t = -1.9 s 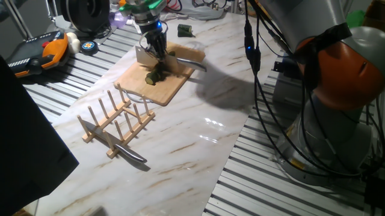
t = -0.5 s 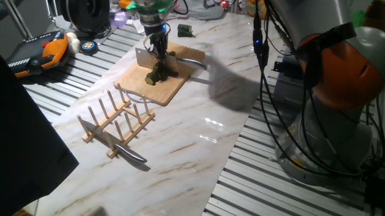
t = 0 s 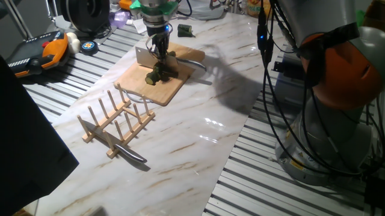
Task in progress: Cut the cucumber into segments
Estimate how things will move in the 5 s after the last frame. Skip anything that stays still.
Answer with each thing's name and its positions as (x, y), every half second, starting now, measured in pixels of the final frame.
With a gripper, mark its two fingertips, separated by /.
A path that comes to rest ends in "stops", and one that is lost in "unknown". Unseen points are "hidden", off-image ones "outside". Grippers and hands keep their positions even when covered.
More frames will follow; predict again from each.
steel cleaver: (167, 61) (165, 61) (165, 61) (166, 60) (166, 59) (164, 63) (162, 63) (163, 57) (168, 53) (172, 52) (171, 51)
gripper: (163, 64)/(164, 64) (163, 64)/(163, 64) (163, 65)/(163, 65) (163, 64)/(164, 64) (163, 64)/(163, 64) (161, 66)/(161, 66) (159, 69)/(159, 69) (160, 61)/(160, 61) (166, 56)/(166, 56) stops

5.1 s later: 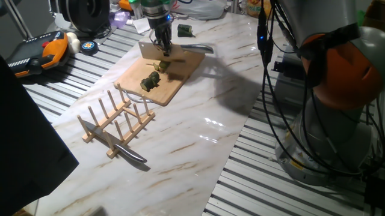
steel cleaver: (171, 51) (172, 51) (170, 52) (170, 53) (167, 54) stops
gripper: (169, 55)/(169, 55) (169, 55)/(170, 55) (168, 56)/(168, 55) (167, 56)/(167, 56) (164, 57)/(165, 57) (163, 58)/(163, 58) (162, 60)/(162, 60) (164, 62)/(164, 61) (164, 63)/(165, 63) (164, 60)/(164, 60) (163, 60)/(163, 60)

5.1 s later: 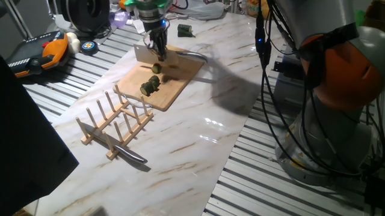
steel cleaver: (165, 56) (164, 53) (160, 59) (159, 60) (159, 61) (159, 61) (159, 60) (157, 61) (153, 62) (147, 67) (141, 74)
gripper: (164, 59)/(164, 59) (160, 58)/(160, 57) (155, 63)/(155, 62) (155, 64)/(155, 64) (155, 64)/(156, 64) (155, 64)/(156, 64) (155, 64)/(156, 64) (155, 64)/(155, 64) (148, 64)/(148, 64) (141, 67)/(141, 67) (134, 78)/(134, 78)

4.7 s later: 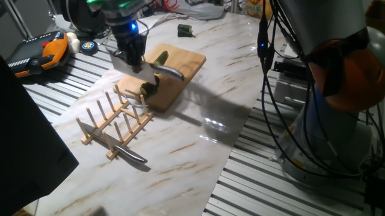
steel cleaver: (143, 70) (140, 77) (140, 77) (140, 75) (140, 75) (139, 77) (137, 83) (137, 87) (137, 89) (135, 93) (132, 96)
gripper: (138, 70)/(138, 70) (133, 81)/(133, 81) (134, 79)/(134, 78) (134, 78)/(135, 77) (134, 77)/(135, 77) (133, 79)/(133, 78) (130, 83)/(130, 82) (129, 86)/(130, 85) (130, 86)/(130, 86) (129, 92)/(129, 91) (126, 93)/(126, 93)

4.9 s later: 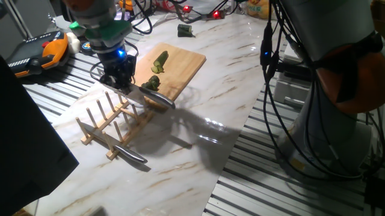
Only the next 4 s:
steel cleaver: (132, 95) (131, 98) (131, 101) (129, 105) stops
gripper: (127, 92)/(127, 92) (126, 96)/(126, 96) (126, 99)/(126, 99) (124, 104)/(124, 104) (126, 107)/(126, 107) (127, 108)/(127, 107) (124, 109)/(129, 105) (121, 103)/(129, 97) (124, 95)/(130, 89)

